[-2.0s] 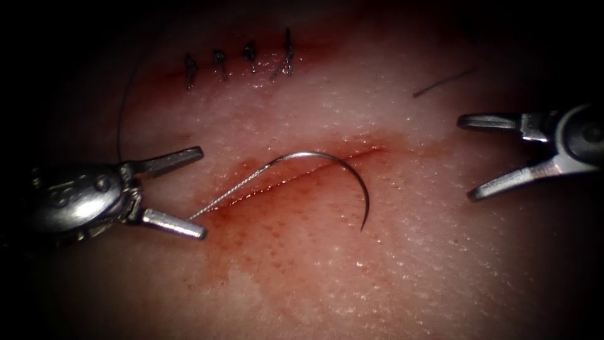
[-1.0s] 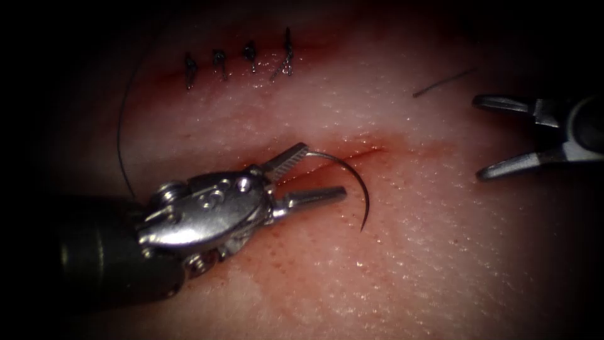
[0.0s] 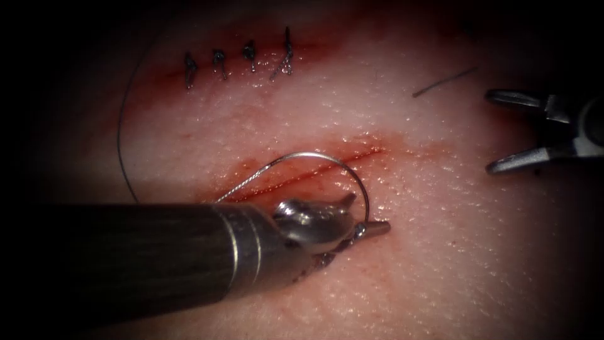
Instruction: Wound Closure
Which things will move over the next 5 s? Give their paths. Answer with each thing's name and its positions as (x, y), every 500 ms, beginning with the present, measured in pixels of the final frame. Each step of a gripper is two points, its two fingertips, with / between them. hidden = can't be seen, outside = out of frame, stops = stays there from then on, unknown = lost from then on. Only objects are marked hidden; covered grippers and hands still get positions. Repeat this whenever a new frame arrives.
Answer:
curved suture needle: (334, 170) (347, 157) (336, 127) (312, 161) (312, 163) (314, 156) (317, 141) (336, 130) (366, 123) (396, 115) (404, 110)
blue-green suture thread: (128, 179) (181, 135) (189, 81) (144, 154) (144, 154) (152, 139) (165, 115) (190, 90) (223, 65) (256, 40) (262, 37)
left gripper: (353, 196)/(389, 227) (359, 216)/(365, 225) (342, 196)/(348, 205) (340, 181)/(347, 195) (326, 186)/(355, 219) (324, 192)/(351, 222) (328, 198)/(341, 212) (341, 197)/(349, 207) (359, 192)/(368, 205) (378, 187)/(388, 203) (387, 179)/(396, 198)
right gripper: (486, 95)/(487, 169) (484, 94)/(483, 167) (462, 82)/(437, 141) (402, 76)/(371, 133) (420, 83)/(391, 139) (428, 88)/(400, 141) (428, 90)/(402, 139) (422, 85)/(396, 132) (414, 74)/(383, 122) (406, 63)/(371, 112) (394, 66)/(377, 84)

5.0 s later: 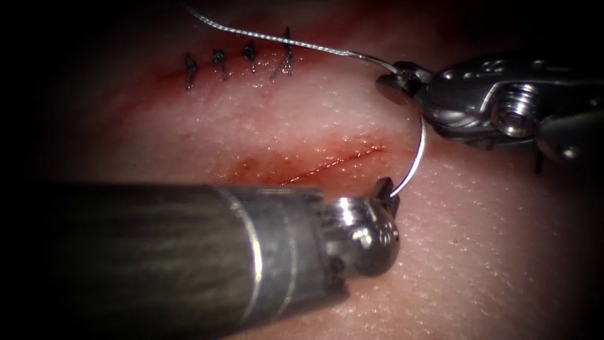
curved suture needle: (404, 110) (429, 110) (401, 137) (352, 138) (302, 139) (277, 141) (270, 156) (259, 156) (251, 155) (246, 153) (247, 152)
blue-green suture thread: (262, 37) (275, 43) (214, 123) (187, 114) (160, 105) (146, 99) (133, 137) (94, 225) (103, 229) (108, 231) (99, 223)
left gripper: (387, 179)/(396, 198) (333, 120)/(409, 237) (238, 134)/(301, 234) (255, 133)/(309, 221) (272, 131)/(318, 207) (281, 140)/(316, 196) (295, 162)/(300, 175) (285, 162)/(290, 174) (276, 158)/(281, 170) (270, 156)/(275, 167) (272, 154)/(278, 165)
right gripper: (394, 66)/(377, 84) (411, 51)/(396, 67) (348, 75)/(345, 92) (298, 74)/(295, 92) (248, 73)/(246, 93) (224, 72)/(221, 94) (220, 81)/(219, 111) (217, 83)/(217, 130) (228, 61)/(222, 132) (234, 45)/(224, 134) (225, 50)/(214, 136)

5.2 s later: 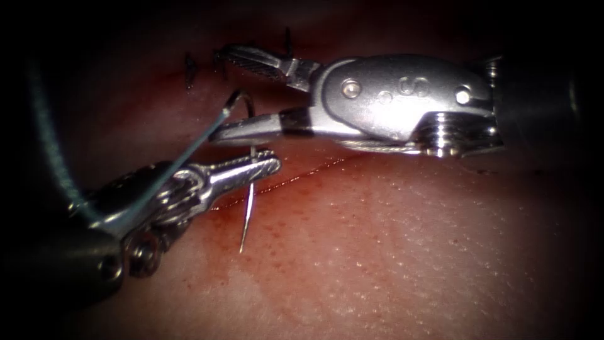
curved suture needle: (248, 151) (250, 149) (252, 147) (251, 146) (239, 146) (227, 145) (214, 141) (208, 148) (210, 165) (216, 184) (222, 186)
blue-green suture thread: (95, 220) (109, 212) (123, 203) (137, 201) (150, 224) (158, 247) (146, 266) (139, 282) (156, 308) (167, 326) (159, 311)
left gripper: (274, 154)/(279, 164) (247, 150)/(261, 181) (220, 145)/(244, 198) (203, 151)/(232, 217) (225, 197)/(245, 244) (244, 236)/(256, 267) (251, 246)/(261, 273) (250, 253)/(261, 279) (246, 252)/(256, 278) (240, 249)/(251, 277) (240, 246)/(252, 275)
right gripper: (221, 52)/(210, 137) (217, 64)/(210, 127) (213, 77)/(209, 117) (208, 90)/(207, 111) (195, 104)/(197, 124) (182, 116)/(186, 134) (170, 115)/(174, 132) (164, 123)/(168, 140) (165, 143)/(170, 159) (170, 163)/(176, 180) (178, 163)/(182, 180)

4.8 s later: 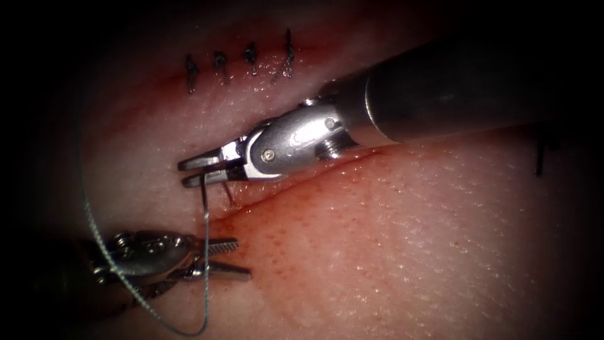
curved suture needle: (222, 186) (222, 186) (223, 187) (222, 192) (221, 200) (220, 208) (219, 222) (223, 225) (233, 216) (236, 214) (238, 213)
blue-green suture thread: (163, 323) (154, 294) (144, 265) (134, 239) (122, 215) (110, 191) (107, 184) (109, 193) (116, 205) (122, 204) (124, 204)
left gripper: (238, 245)/(250, 275) (244, 247)/(254, 276) (250, 249)/(259, 276) (247, 256)/(254, 280) (238, 266)/(242, 285) (228, 276)/(231, 291) (224, 280)/(226, 293) (227, 269)/(230, 289) (235, 246)/(242, 283) (242, 233)/(255, 283) (245, 226)/(260, 281)
right gripper: (178, 166)/(183, 183) (178, 159)/(182, 175) (177, 151)/(180, 167) (179, 156)/(181, 171) (182, 168)/(185, 182) (185, 181)/(188, 193) (190, 201)/(192, 212) (214, 183)/(219, 198) (251, 136)/(260, 157) (260, 128)/(268, 153) (264, 126)/(270, 153)

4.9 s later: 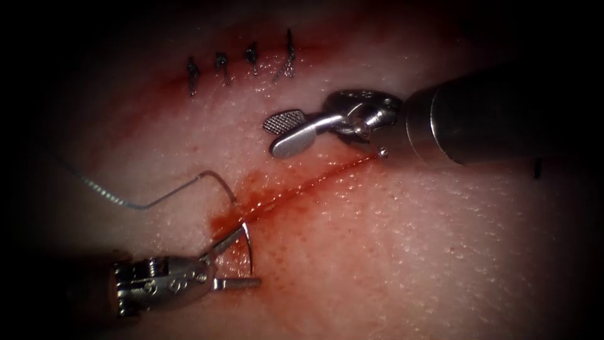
curved suture needle: (238, 213) (239, 210) (237, 203) (232, 197) (251, 215) (269, 233) (288, 251) (286, 206) (284, 161) (280, 127) (283, 127)
blue-green suture thread: (124, 204) (124, 203) (181, 88) (183, 60) (178, 84) (174, 108) (169, 131) (181, 133) (193, 135) (200, 138) (202, 139)
left gripper: (244, 227)/(260, 282) (249, 224)/(263, 275) (260, 242)/(263, 253) (251, 235)/(256, 247) (260, 254)/(264, 268) (269, 274)/(271, 288) (278, 293)/(279, 308) (288, 252)/(291, 267) (298, 211)/(303, 226) (305, 181)/(311, 196) (308, 182)/(315, 197)
right gripper: (264, 126)/(271, 152) (261, 127)/(268, 154) (260, 129)/(266, 157) (261, 130)/(266, 158) (260, 134)/(264, 155) (259, 138)/(261, 152) (258, 142)/(259, 149) (271, 125)/(271, 138) (284, 109)/(284, 126) (290, 95)/(289, 113) (274, 113)/(272, 125)

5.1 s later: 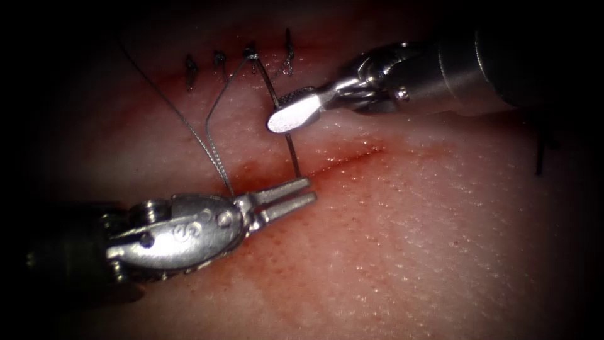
curved suture needle: (284, 127) (282, 127) (294, 127) (283, 145) (272, 163) (257, 173) (234, 156) (224, 165) (219, 172) (217, 189) (219, 192)
blue-green suture thread: (203, 139) (201, 138) (205, 142) (202, 141) (199, 140) (196, 140) (194, 141) (191, 145) stops
left gripper: (309, 182)/(315, 197) (306, 182)/(312, 197) (254, 138)/(309, 259) (244, 164)/(279, 244) (234, 190)/(250, 229) (226, 212)/(225, 219) (226, 219)/(220, 229) (223, 214)/(216, 233) (221, 217)/(214, 234) (214, 218)/(210, 235) (210, 218)/(209, 237)
right gripper: (271, 116)/(269, 127) (250, 116)/(250, 122) (263, 115)/(263, 122) (247, 123)/(248, 134) (232, 131)/(233, 145) (215, 132)/(216, 150) (196, 113)/(196, 132) (189, 124)/(189, 142) (184, 131)/(183, 148) (181, 149)/(181, 167) (184, 152)/(183, 170)

